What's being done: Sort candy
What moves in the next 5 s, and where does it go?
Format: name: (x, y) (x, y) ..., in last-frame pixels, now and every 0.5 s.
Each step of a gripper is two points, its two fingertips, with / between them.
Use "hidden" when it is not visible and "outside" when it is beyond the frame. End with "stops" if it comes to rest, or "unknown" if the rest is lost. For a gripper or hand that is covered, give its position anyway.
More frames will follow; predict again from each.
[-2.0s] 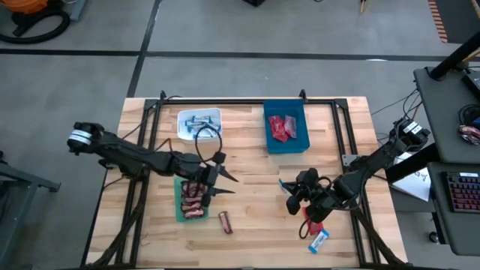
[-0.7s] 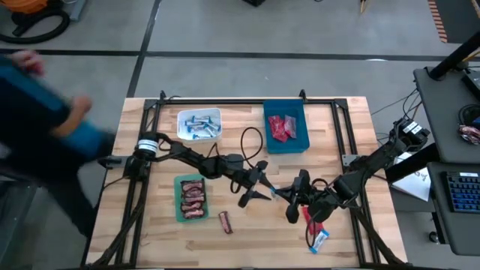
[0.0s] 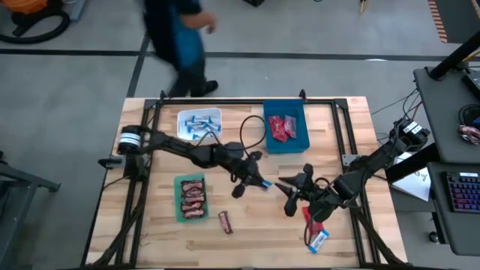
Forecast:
blue and white candy: (265, 184) (227, 135) (210, 128) stops
red candy packet: (313, 220) (313, 220) (313, 220) (313, 220) (313, 220) (313, 220) (313, 220) (313, 220) (312, 220) hidden (259, 195)
robot's left gripper: (268, 186)/(268, 186) (227, 138)/(227, 138) (199, 115)/(200, 117) (199, 115)/(201, 119) (215, 138)/(217, 142) (217, 152)/(217, 157) (218, 152)/(218, 157) (220, 154)/(220, 158) (220, 153)/(221, 158) (221, 153)/(221, 158) (226, 172)/(225, 176)
robot's right gripper: (276, 184)/(278, 180) (273, 178)/(278, 171) (271, 177)/(276, 171) (270, 180)/(275, 173) (267, 193)/(271, 188) (294, 216)/(300, 213) (306, 217)/(314, 212) (304, 218)/(309, 214) (304, 213)/(304, 212) (283, 171)/(283, 171) (256, 190)/(256, 190)

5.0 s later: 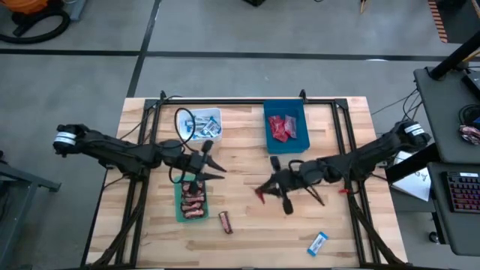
red candy packet: (259, 195) (249, 197) (268, 153) (275, 131) (286, 121) (289, 120) stops
robot's left gripper: (226, 172)/(225, 176) (241, 185)/(239, 190) (237, 177)/(235, 183) (229, 167)/(228, 173) (230, 167)/(229, 173) (228, 186)/(225, 193) (227, 205)/(223, 212) (229, 222)/(223, 231) (230, 218)/(224, 227) (227, 221)/(226, 223) (226, 221)/(226, 221)
robot's right gripper: (256, 190)/(256, 190) (249, 196)/(249, 196) (258, 154)/(258, 154) (288, 116)/(288, 116) (286, 116)/(292, 114) (267, 141)/(273, 136) (262, 187)/(266, 178) (258, 210)/(261, 201) (255, 224)/(257, 214) stops

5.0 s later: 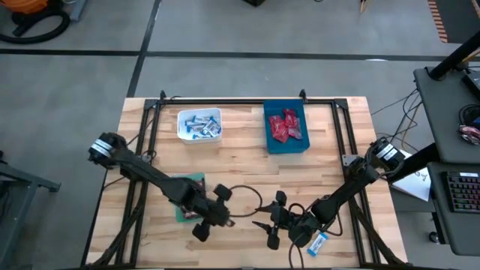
brown candy bar: (227, 218) (199, 207) (196, 206) stops
robot's left gripper: (226, 221)/(226, 221) (197, 199)/(197, 199) (196, 196)/(197, 202) (208, 207)/(206, 214) (208, 208)/(206, 213) (203, 197)/(202, 202) (198, 192)/(197, 196) stops
robot's right gripper: (253, 221)/(255, 211) (253, 221)/(255, 211) (252, 219)/(255, 209) (249, 222)/(253, 212) (266, 225)/(273, 220) (291, 240)/(301, 238) (299, 242)/(310, 242) (317, 246)/(328, 246) (317, 245)/(327, 244) (313, 244)/(320, 243) (309, 238)/(310, 238)

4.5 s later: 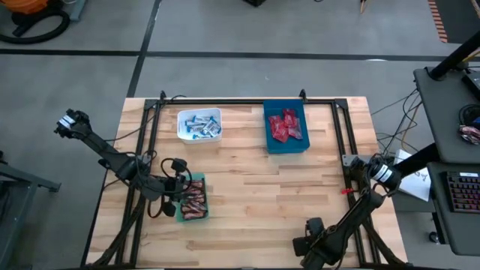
blue and white candy: hidden hidden (261, 205) (232, 189) (223, 181) (223, 179) (223, 176) (208, 142) (197, 123) stops
robot's left gripper: (198, 189)/(197, 194) (200, 189)/(198, 194) (201, 183)/(201, 188) (205, 191)/(204, 196) (214, 170)/(214, 181) (223, 175)/(222, 184) (220, 176)/(220, 176) (203, 135)/(203, 135) (198, 119)/(198, 119) (205, 163)/(205, 163) (193, 160)/(193, 160)
robot's right gripper: (313, 244)/(320, 243) (309, 238)/(310, 238) (269, 216)/(270, 215) (231, 188)/(231, 187) (222, 183)/(221, 182) (222, 183)/(221, 182) (222, 180)/(220, 175) (226, 154)/(227, 147) (231, 158)/(232, 151) (245, 173)/(243, 166) (270, 169)/(267, 161)

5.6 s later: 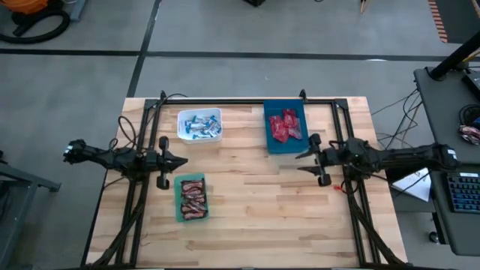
robot's left gripper: (188, 162)/(188, 162) (188, 152)/(188, 152) stops
robot's right gripper: (297, 167)/(295, 158) (305, 168)/(303, 159) (309, 172)/(307, 164) (306, 175)/(303, 168) stops

